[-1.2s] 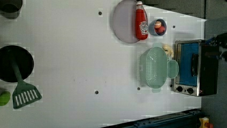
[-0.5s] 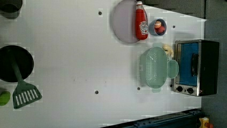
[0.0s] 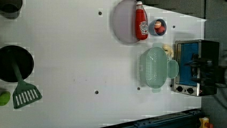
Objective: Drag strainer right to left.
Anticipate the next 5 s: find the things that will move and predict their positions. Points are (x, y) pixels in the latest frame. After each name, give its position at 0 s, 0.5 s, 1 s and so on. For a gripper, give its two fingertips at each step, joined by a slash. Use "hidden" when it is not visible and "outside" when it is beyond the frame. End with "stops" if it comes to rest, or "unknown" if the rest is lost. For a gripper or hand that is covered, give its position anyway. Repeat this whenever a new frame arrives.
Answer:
green oval strainer: (154, 68) (154, 68) (154, 68) (150, 67) (146, 66) (138, 67) (126, 69) (116, 67) (107, 66) (99, 68) (92, 70)
black robot gripper: (184, 64)/(190, 80) (162, 62)/(166, 76) (147, 58)/(149, 73) (143, 58)/(144, 72) (138, 60)/(139, 73) (129, 60)/(130, 74) (114, 61)/(115, 77) (103, 59)/(105, 76) (92, 56)/(93, 74) (83, 60)/(85, 78) (76, 62)/(79, 81)

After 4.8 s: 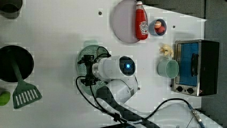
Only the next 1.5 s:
green oval strainer: (94, 70) (90, 70) stops
black robot gripper: (78, 63)/(81, 81) (73, 62)/(76, 81) (92, 57)/(96, 75) (158, 37)/(161, 57)

